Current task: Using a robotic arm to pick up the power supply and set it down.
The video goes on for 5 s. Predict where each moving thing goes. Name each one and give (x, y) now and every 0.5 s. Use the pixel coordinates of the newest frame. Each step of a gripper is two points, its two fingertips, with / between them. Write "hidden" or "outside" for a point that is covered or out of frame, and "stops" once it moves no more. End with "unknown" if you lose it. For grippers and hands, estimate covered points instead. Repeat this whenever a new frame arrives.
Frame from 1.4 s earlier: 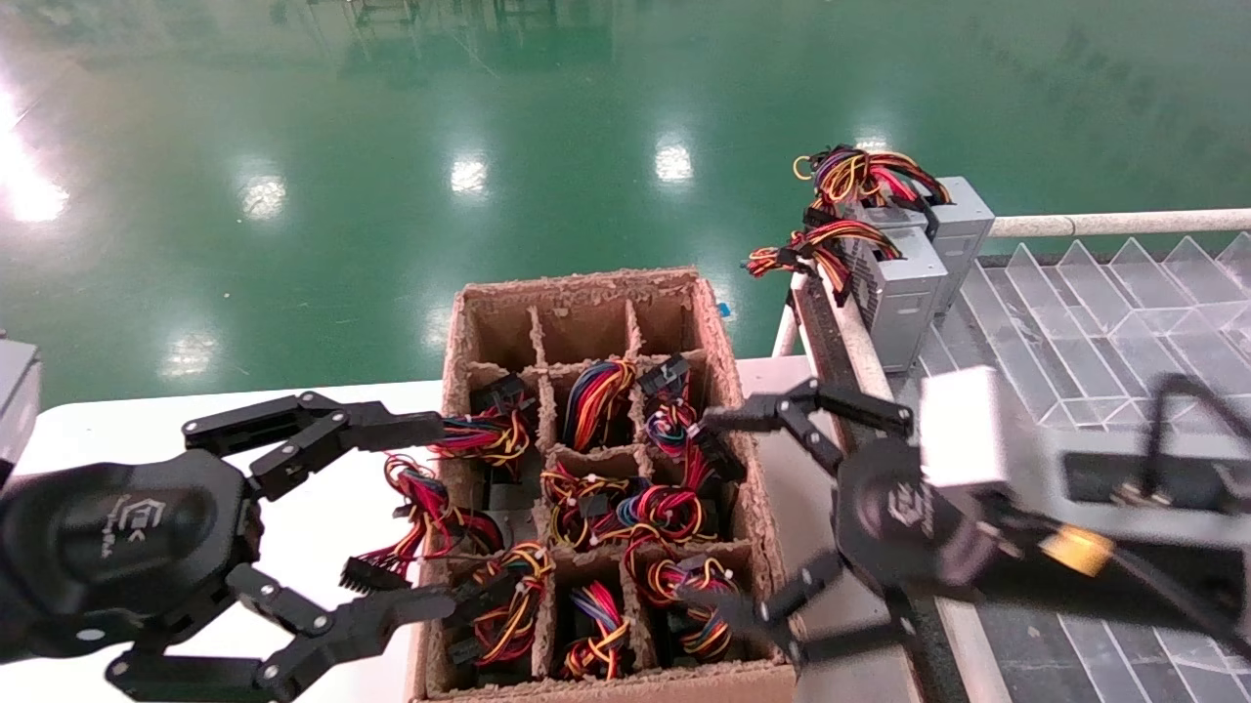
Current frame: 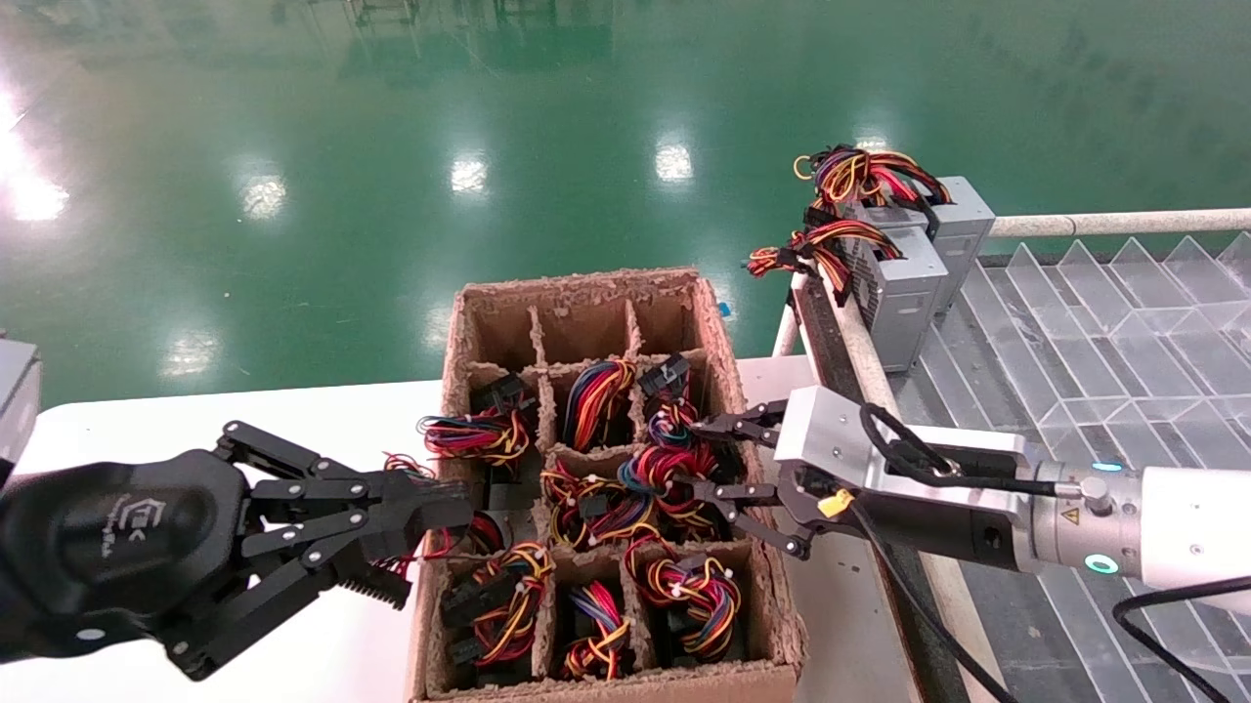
gray power supply with colored cables: (686, 504) (684, 502) (683, 501) (688, 471) (736, 355) (864, 187) (1043, 214) (1055, 266) (1030, 267) (1033, 266) (1043, 269)
robot's right gripper: (698, 488)/(711, 441) (697, 488)/(701, 474) (687, 477)/(689, 472) (690, 429)/(692, 424) (767, 200)/(770, 194) outside (1172, 32)/(1178, 27) (1135, 135)/(1140, 132) (1114, 138)/(1118, 135) (1129, 140)/(1134, 137) (1139, 146)/(1144, 143)

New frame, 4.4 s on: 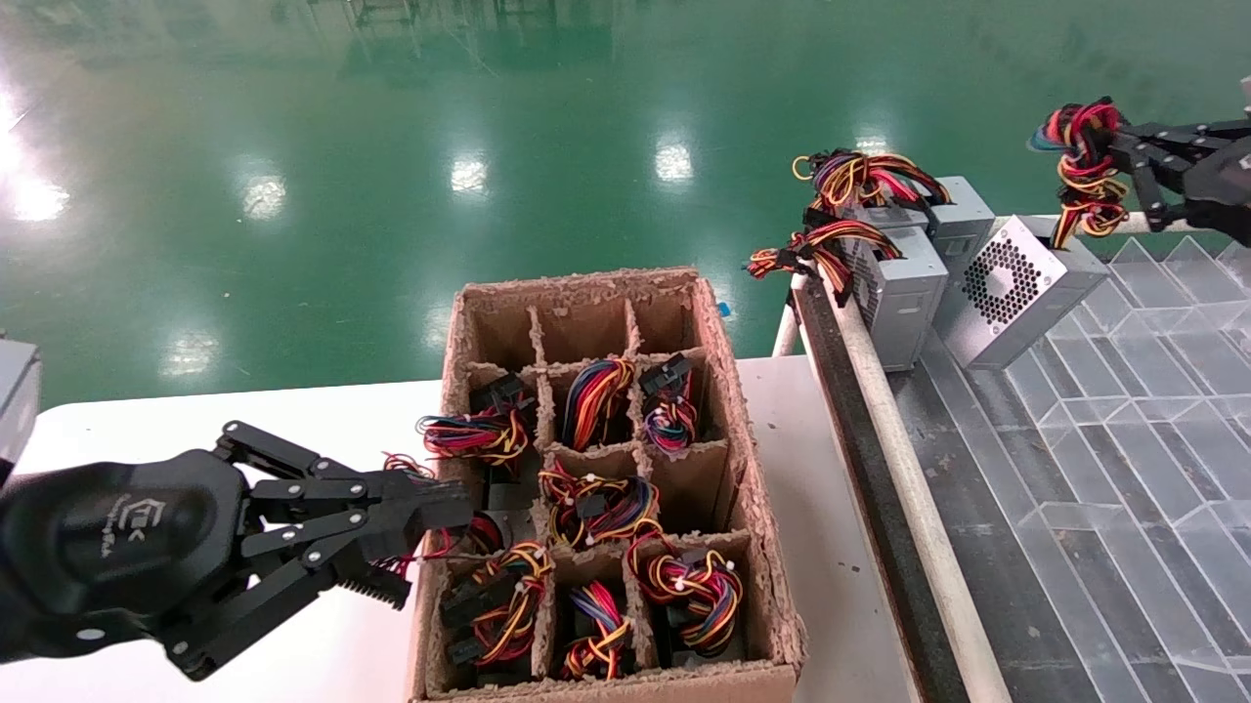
gray power supply with colored cables: (1028, 266) (1050, 268) (1014, 272) (981, 272) (968, 274) (979, 271) stops
robot's left gripper: (471, 509)/(471, 500) (471, 509)/(471, 500) (471, 509)/(471, 500) (471, 509)/(471, 500) (471, 509)/(471, 500) (471, 509)/(471, 500) (471, 509)/(471, 500) (471, 509)/(471, 500) (471, 510)/(471, 500) (471, 520)/(469, 490) (464, 558)/(459, 459)
robot's right gripper: (1123, 141)/(1127, 138) (1143, 142)/(1148, 140) (1085, 150)/(1089, 147) (1012, 142)/(1016, 140) (967, 165)/(971, 163) (996, 149)/(1006, 144) (1037, 94)/(1078, 67) (975, 130)/(1046, 73) (869, 254)/(932, 182) (793, 375)/(839, 284) (750, 530)/(774, 396)

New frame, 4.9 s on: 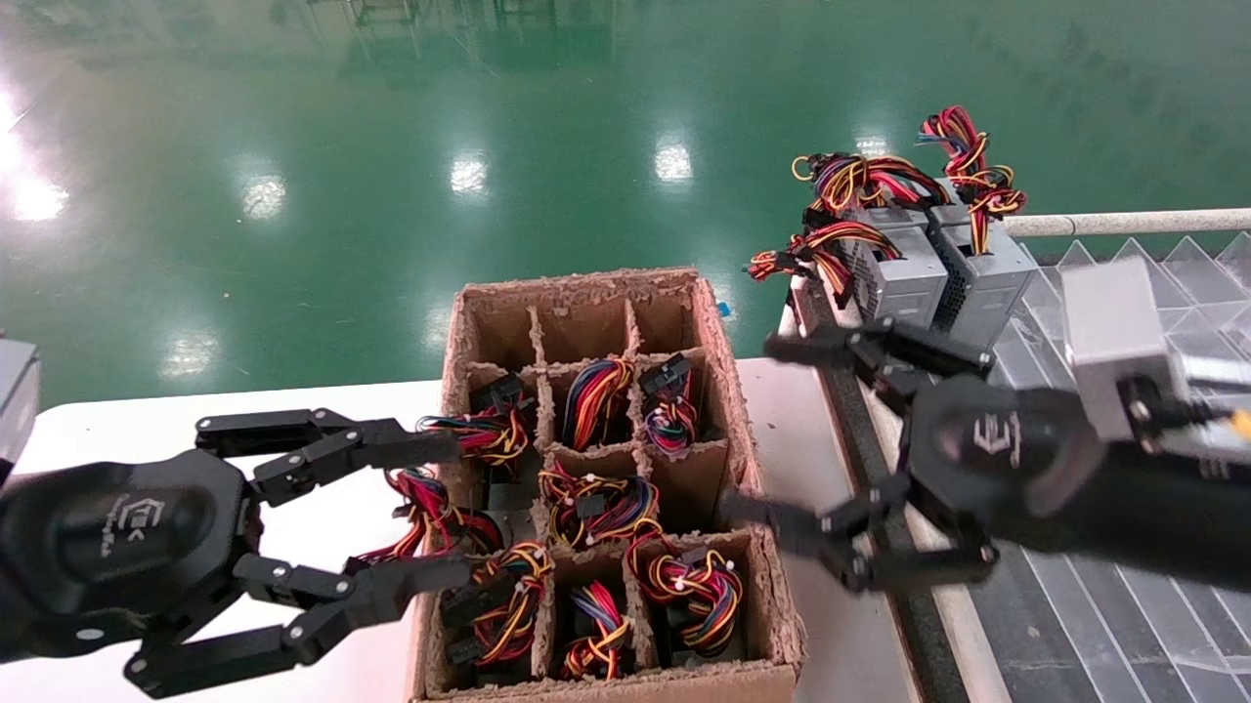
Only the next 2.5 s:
robot's left gripper: (467, 547)/(463, 467) (450, 591)/(444, 436) (438, 611)/(433, 424) stops
robot's right gripper: (755, 494)/(785, 371) (747, 651)/(754, 471) (747, 652)/(753, 472) (747, 642)/(754, 466) stops

